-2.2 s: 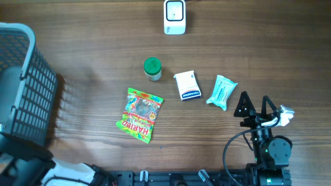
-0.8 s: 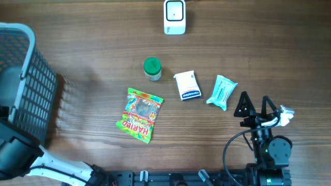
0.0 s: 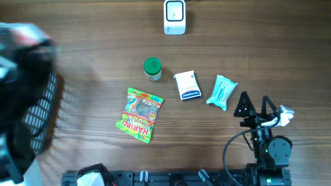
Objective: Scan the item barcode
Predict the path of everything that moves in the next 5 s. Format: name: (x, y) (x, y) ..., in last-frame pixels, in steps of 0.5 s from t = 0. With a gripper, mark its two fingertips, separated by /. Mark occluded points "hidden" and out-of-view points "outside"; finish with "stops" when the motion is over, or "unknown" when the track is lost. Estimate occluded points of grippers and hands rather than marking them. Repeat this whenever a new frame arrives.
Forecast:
small pink packet: (30, 36) hidden (188, 111) stops
robot's left gripper: (44, 47)/(45, 45) (168, 110)/(171, 109) (183, 112)/(201, 95) (166, 55)/(190, 39) outside outside/(37, 2) outside/(52, 120) outside/(67, 181) outside outside (62, 109)/(97, 108)
robot's right gripper: (244, 92)/(264, 96) (244, 92)/(264, 96) (244, 92)/(264, 96) (244, 92)/(264, 96) (244, 92)/(264, 96) (235, 95)/(245, 97) (219, 106)/(230, 107) (224, 99)/(242, 107) (232, 104)/(254, 112) (226, 94)/(250, 106) (191, 99)/(211, 103)

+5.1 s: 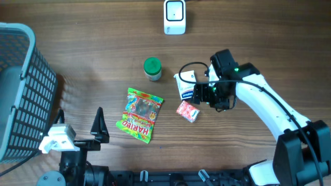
small pink packet: (188, 111) (191, 115) (193, 120) (173, 111) (170, 110) (176, 64) (183, 11) hidden hidden hidden hidden
robot's left gripper: (65, 110)/(99, 108) (69, 117)/(102, 114) (73, 122)/(104, 120) (76, 130)/(106, 127) stops
robot's right gripper: (191, 102)/(210, 105) (189, 108)/(202, 112) (200, 120)/(200, 120) (178, 109)/(178, 109) (175, 110)/(175, 110) (197, 40)/(197, 40) (185, 3)/(186, 3) (182, 10)/(183, 10) outside (318, 43)/(319, 44) (324, 59)/outside

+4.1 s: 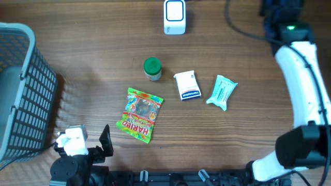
white and blue Hansaplast packet: (187, 85) (187, 85) (187, 85) (187, 85) (187, 85) (187, 87) (187, 93) (182, 99) (184, 96) (191, 96) (192, 94)
robot's right gripper: outside (319, 53)/(320, 53) (312, 46)/outside (202, 56)/(225, 54) (178, 81)/(199, 73) (176, 86)/(196, 78) (178, 85)/(192, 83) (177, 93)/(189, 95) (184, 91)/(192, 98) (194, 91)/(199, 101) (196, 91)/(202, 99)

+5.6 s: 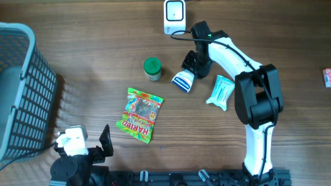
white and blue Hansaplast packet: (185, 79) (179, 41) (176, 17) (180, 3) (193, 1) (284, 48) (309, 78) stops
teal wipes packet: (222, 92) (222, 92) (222, 92) (222, 92) (222, 92) (222, 92) (222, 92) (222, 92) (222, 93) (203, 94) (176, 97)
robot's right gripper: (185, 71)/(193, 76) (181, 37)/(186, 42) outside outside/(182, 1) outside (306, 27)/(313, 34) (312, 44)/(329, 65) (223, 79)/(245, 87) (214, 89)/(237, 95) (201, 96)/(211, 100) (179, 72)/(180, 71)

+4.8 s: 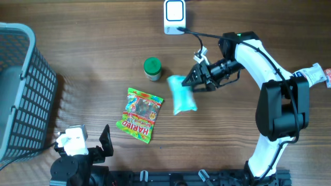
teal wipes packet: (182, 94) (167, 101) (167, 101) (170, 96) (174, 82) (167, 64) (169, 49) (174, 31) (180, 18) (188, 23) (216, 41)
robot's right gripper: (183, 85)/(189, 90) (168, 92)/(184, 87) (161, 99)/(175, 88) (174, 97)/(174, 97) (172, 77)/(172, 77) (168, 59)/(168, 59) (163, 57)/(164, 57) (179, 12)/(181, 12) (176, 17)/(178, 17) (183, 20)/(185, 19) (215, 37)/(217, 37)

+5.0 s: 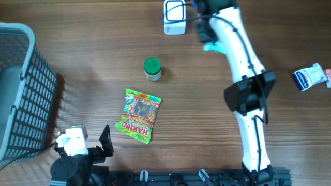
teal wipes packet: (216, 41) (307, 53) (305, 63) stops
small jar with green lid: (153, 69) (153, 69) (153, 69) (153, 69) (153, 69) (154, 71) (173, 73) (177, 73) stops
robot's right gripper: (215, 37)/(217, 37) (310, 46)/(311, 47) (266, 24)/(288, 37) (169, 50)/(190, 67) (148, 52)/(166, 69) (145, 67)/(161, 78) (165, 82)/(181, 79) (166, 78)/(189, 68) (176, 54)/(198, 71) (169, 63)/(192, 73) (167, 70)/(188, 78)

